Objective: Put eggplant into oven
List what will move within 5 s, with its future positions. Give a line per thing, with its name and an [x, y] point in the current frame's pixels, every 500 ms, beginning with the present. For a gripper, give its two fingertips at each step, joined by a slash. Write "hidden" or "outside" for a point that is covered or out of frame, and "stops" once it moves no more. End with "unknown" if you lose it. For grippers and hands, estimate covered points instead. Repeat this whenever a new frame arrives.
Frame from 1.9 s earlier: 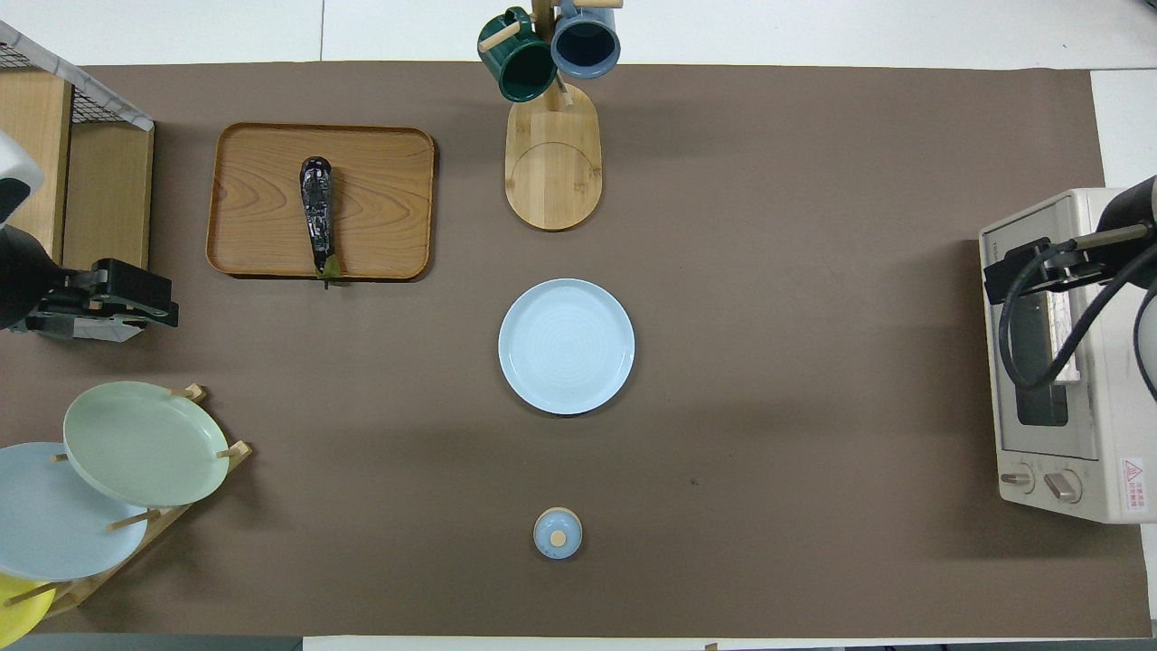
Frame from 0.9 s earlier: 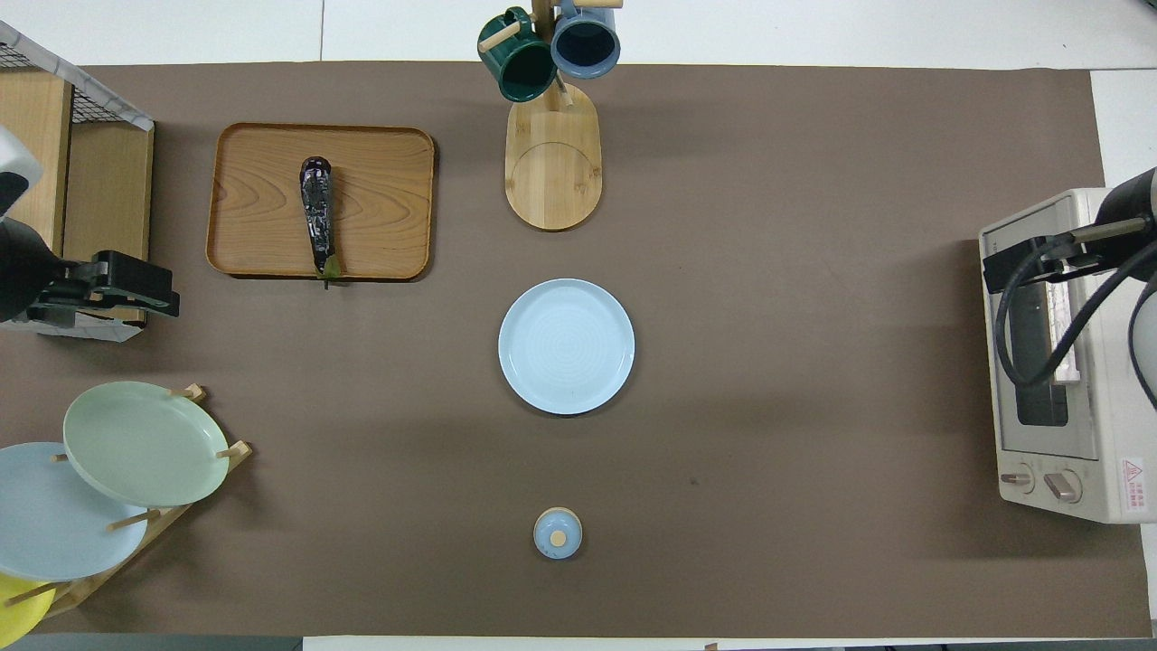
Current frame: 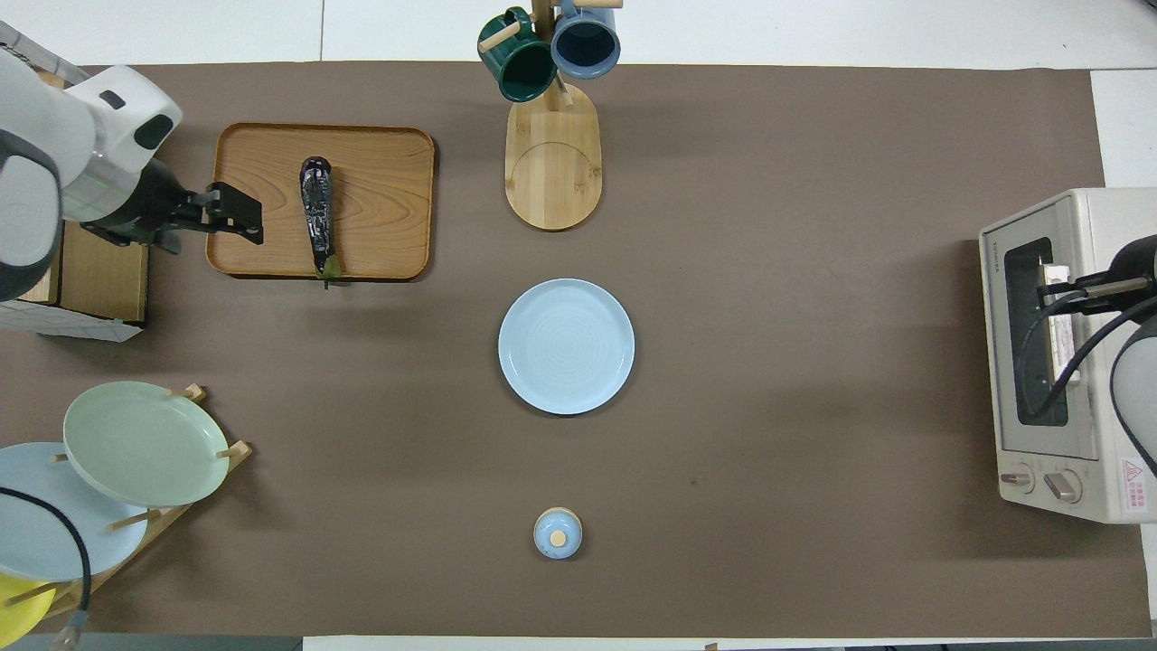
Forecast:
dark purple eggplant: [318, 215] [318, 215] [318, 215] [326, 214] [342, 222] [453, 283] [526, 325] [553, 345] stops
toaster oven door with glass window: [1038, 331] [1038, 331] [1038, 331] [1027, 331] [978, 333] [954, 336] [947, 338] [940, 340] stops
robot's left gripper: [302, 218]/[235, 227] [338, 212]/[279, 220] [340, 218]/[309, 222] [329, 214]/[310, 217] [351, 228]/[329, 235] [469, 270]/[448, 283] [535, 315]/[515, 327] [562, 338]/[542, 345] [571, 335]/[531, 344] [519, 296]/[453, 311] [350, 235]/[275, 252]
robot's right gripper: [1056, 311]/[1055, 311] [1064, 318]/[1063, 318] [1060, 319]/[1059, 319] [1023, 312]/[1022, 313] [933, 305]/[932, 306] [892, 309]/[892, 309] [881, 312]/[880, 312] [864, 318]/[863, 318] [820, 323]/[811, 323] [763, 328]/[703, 332] [625, 327]/[549, 332]

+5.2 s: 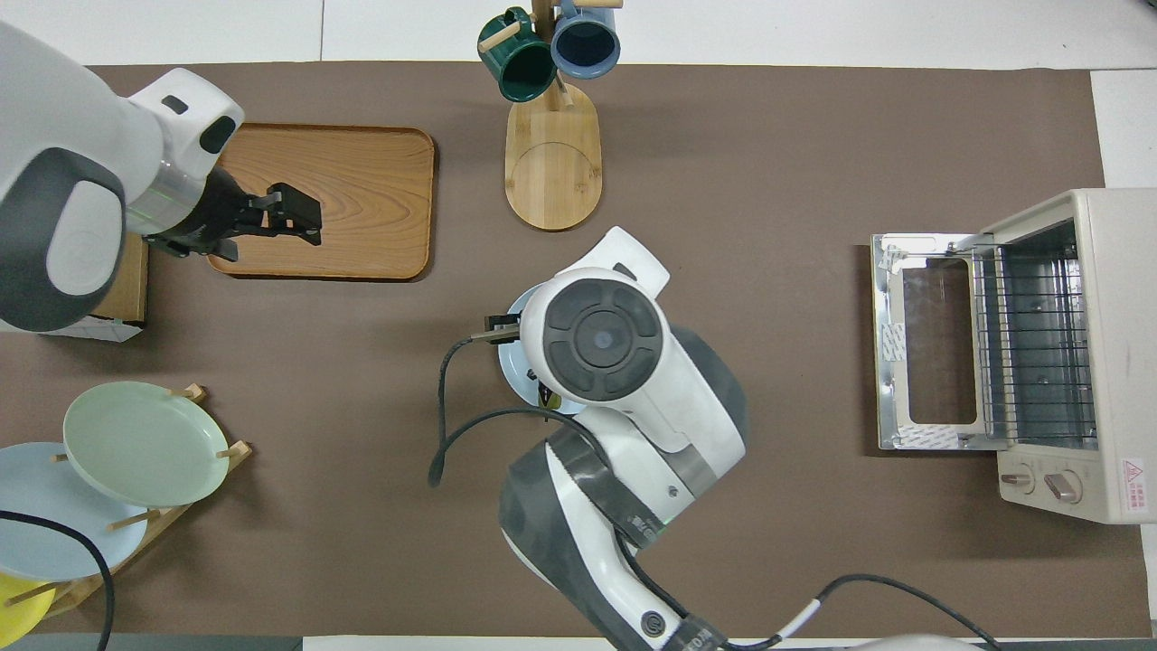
dark purple eggplant: [553, 342] [553, 342] [553, 342] [554, 342] [568, 345] [645, 313] [783, 289] hidden hidden [1035, 325] [1032, 329]
light blue plate: [566, 345] [566, 345] [566, 345] [566, 346] [581, 348] [658, 316] [792, 289] [933, 311] [1002, 321] [1031, 333] [1031, 336]
robot's left gripper: [299, 231]/[223, 248] [202, 257]/[116, 269] [172, 305]/[77, 315] [171, 278]/[77, 286] [158, 282]/[62, 292] stops
robot's right gripper: [589, 320]/[512, 325] [526, 340]/[460, 346] [522, 343]/[492, 347] [522, 353]/[493, 357] [513, 365]/[510, 365] [592, 322]/[590, 323] [791, 315]/[789, 315] [917, 331]/[914, 332] [960, 344]/[958, 345] [970, 350]/[968, 351] [977, 351]/[967, 354]

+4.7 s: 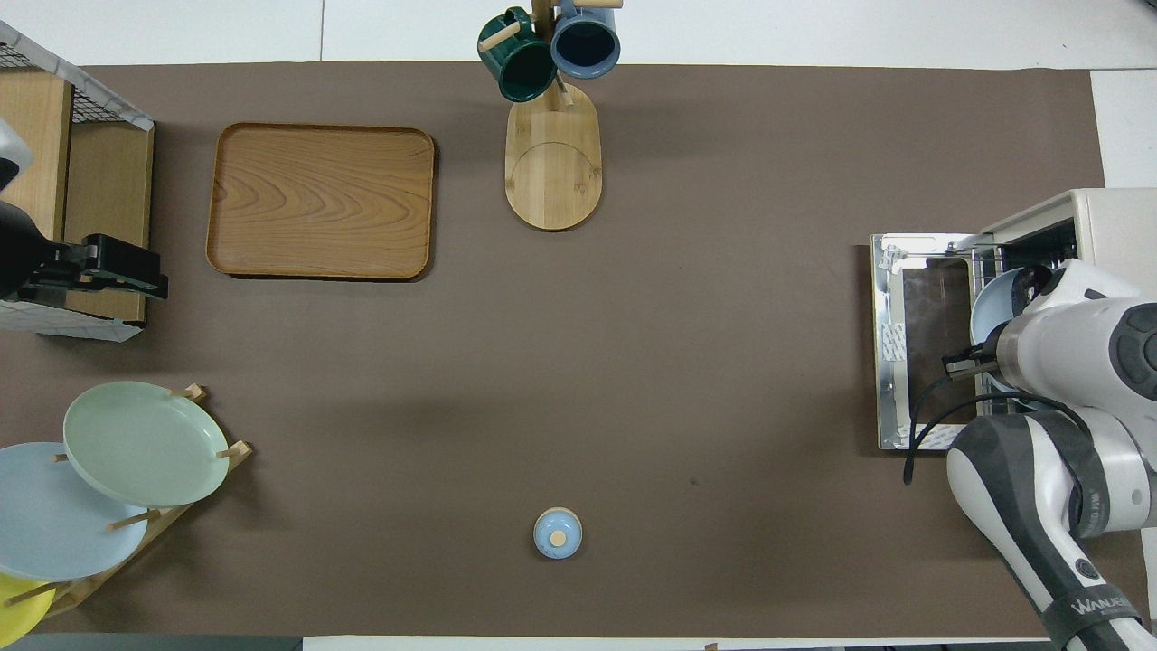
toaster oven door with glass window: [936, 340] [936, 340] [936, 340] [936, 340] [936, 340] [936, 340] [957, 336] [988, 333] [1024, 332] [1038, 331] [1038, 331]
robot's right gripper: [977, 352]/[974, 352] [977, 349]/[963, 352] [934, 326]/[933, 326] [861, 308]/[860, 308] [859, 314]/[858, 314] [864, 317]/[864, 317] [892, 310]/[891, 311] [987, 299]/[987, 299] [1061, 296]/[1060, 297] [1085, 289]/[1067, 295] [1104, 259]/[1014, 289]

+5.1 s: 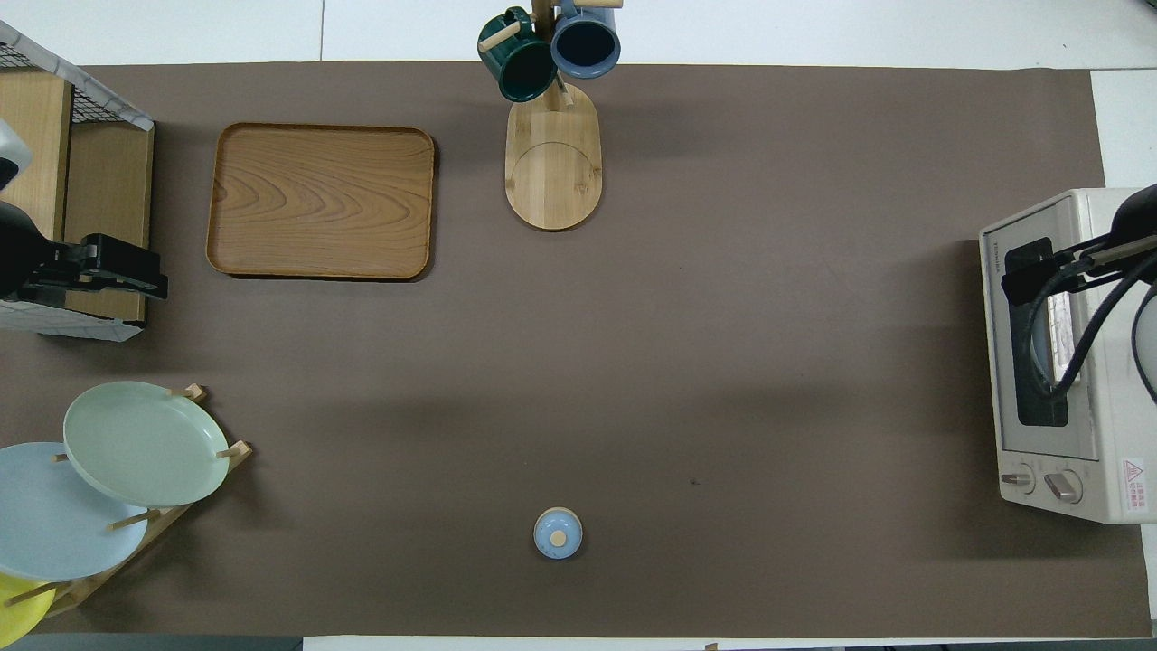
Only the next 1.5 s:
robot's right gripper: [1111, 259]/[1015, 290] [1085, 261]/[990, 285] [1072, 273]/[978, 293] [1094, 270]/[997, 289]

